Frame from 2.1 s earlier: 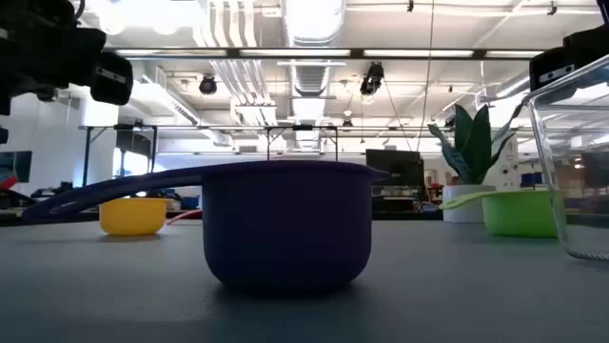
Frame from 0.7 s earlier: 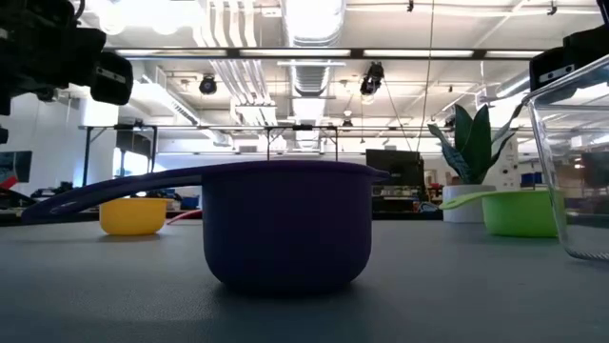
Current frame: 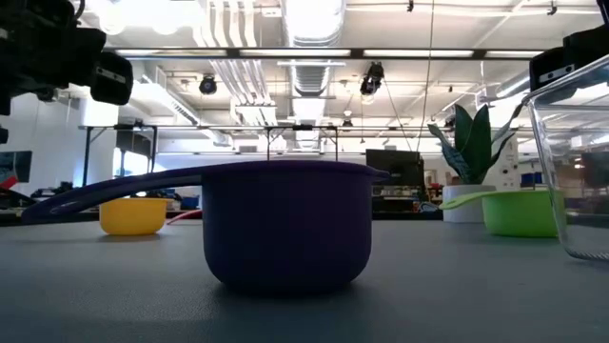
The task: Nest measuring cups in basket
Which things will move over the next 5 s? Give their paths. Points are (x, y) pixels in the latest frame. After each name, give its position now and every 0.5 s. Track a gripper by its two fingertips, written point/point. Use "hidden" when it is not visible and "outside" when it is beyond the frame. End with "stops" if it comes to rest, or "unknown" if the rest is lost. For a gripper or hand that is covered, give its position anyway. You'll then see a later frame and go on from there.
robot's left gripper: (102, 40)/(102, 40) (102, 40)/(102, 40) (105, 32)/(105, 32) (160, 15)/(160, 15) (249, 36)/(246, 27) (326, 82)/(327, 67) (379, 115)/(384, 102) (424, 125)/(435, 114) (450, 144)/(463, 135) (461, 187)/(486, 184) (462, 222)/(487, 226)

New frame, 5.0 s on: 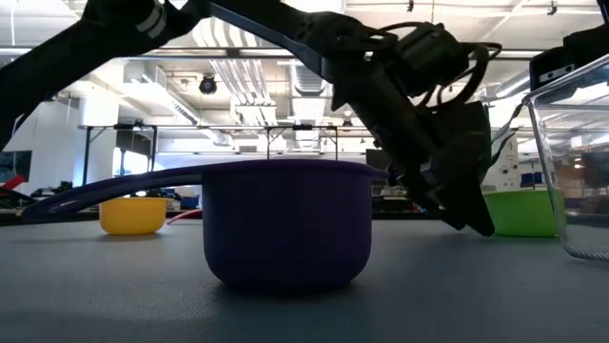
green measuring cup: (516, 212) (515, 206) (504, 189) (470, 146) (409, 99) (335, 74) (284, 110) (281, 157) hidden hidden hidden
robot's left gripper: (462, 222)/(487, 226) (462, 220)/(471, 221) (447, 205)/(453, 205) (419, 165)/(424, 163) (360, 108)/(363, 103) (294, 105)/(293, 99) (239, 136)/(238, 130) (235, 183)/(235, 178) (233, 188)/(233, 183) (241, 144)/(238, 126) (179, 54)/outside

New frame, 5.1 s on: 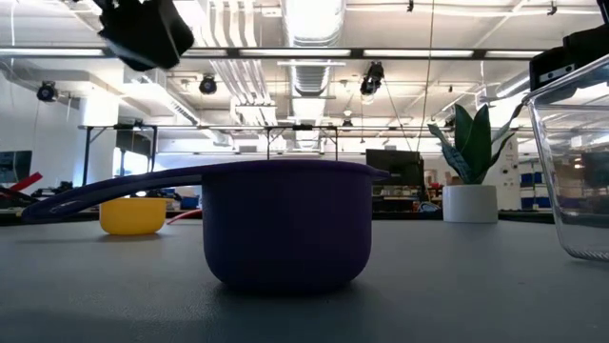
purple measuring cup: (265, 221) (265, 221) (267, 221) (272, 209) (273, 182) (274, 155) (279, 169) (279, 185) (279, 195) stops
robot's left gripper: (173, 64)/(127, 6) (170, 169)/(90, 122) (178, 229)/(114, 254) (210, 192)/(196, 195) (243, 123)/(243, 117) (231, 170)/(232, 167) (234, 187)/(236, 185) (230, 165)/(232, 156) (165, 104)/(162, 85) (115, 142)/(111, 124) (87, 156)/(83, 142)

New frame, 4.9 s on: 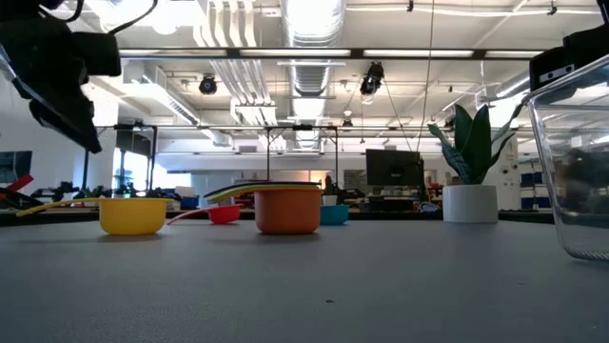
yellow measuring cup: (124, 214) (124, 214) (124, 214) (124, 214) (163, 169) (228, 93) (283, 140) (279, 176) (279, 184) (279, 191) (279, 191)
robot's left gripper: (96, 151)/(92, 135) (82, 163)/(84, 152) (109, 180)/(115, 178) (120, 198)/(128, 199) (125, 216)/(126, 217) (237, 103)/(237, 103) (288, 146)/(288, 146) (281, 179)/(283, 179) (283, 148)/(288, 144) (282, 35)/(285, 21) (251, 22)/(250, 3)
robot's right gripper: (583, 66)/(583, 66) (583, 66)/(583, 66) (583, 66)/(583, 66) (583, 66)/(583, 66) (583, 66)/(583, 66) (583, 66)/(583, 66) (583, 66)/(583, 66) (583, 66)/(583, 66) (583, 66)/(583, 66) (582, 63)/(582, 63) (581, 53)/(581, 53)

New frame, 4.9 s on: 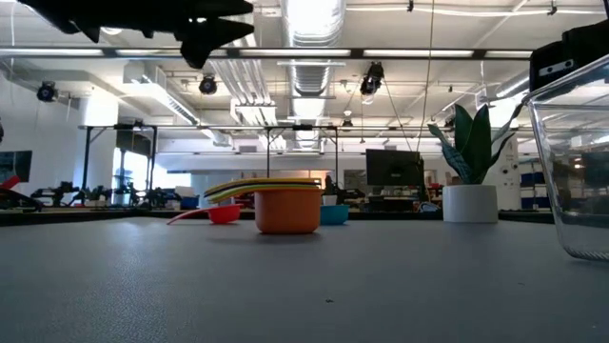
robot's left gripper: (254, 27)/(253, 9) (255, 39)/(260, 25) (265, 54)/(272, 42) (279, 43)/(283, 27) (270, 39)/(272, 27) (263, 45)/(265, 34) (264, 47)/(267, 36) (266, 51)/(269, 40) (269, 57)/(271, 46) stops
robot's right gripper: (582, 58)/(582, 58) (520, 62)/(520, 63) (494, 49)/(494, 49) (439, 69)/(439, 69) (376, 112)/(376, 112) (349, 176)/(349, 176) (333, 214)/(336, 209) (326, 209)/(329, 205) (329, 213)/(332, 209) (329, 209)/(331, 204) (332, 205)/(335, 200)

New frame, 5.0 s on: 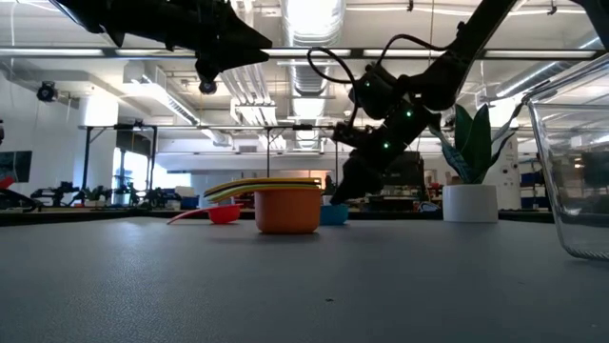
blue measuring cup: (330, 214) (335, 207) (337, 204) (339, 188) (328, 126) (325, 117) (309, 89) (280, 131) (277, 145) (280, 151) (284, 158)
robot's left gripper: (269, 57)/(271, 47) (269, 57)/(271, 47) (269, 57)/(271, 47) (269, 57)/(271, 47) (268, 59)/(271, 49) (265, 63)/(267, 51) (235, 53)/(237, 40) (231, 60)/(233, 48) stops
robot's right gripper: (331, 204)/(334, 199) (335, 228)/(337, 223) (333, 223)/(335, 221) (332, 207)/(332, 207) (319, 138)/(319, 138) (315, 128)/(315, 128) (296, 95)/(296, 95) (269, 147)/(269, 147) (276, 155)/(276, 155) (277, 166)/(278, 166) (285, 174)/(285, 174)

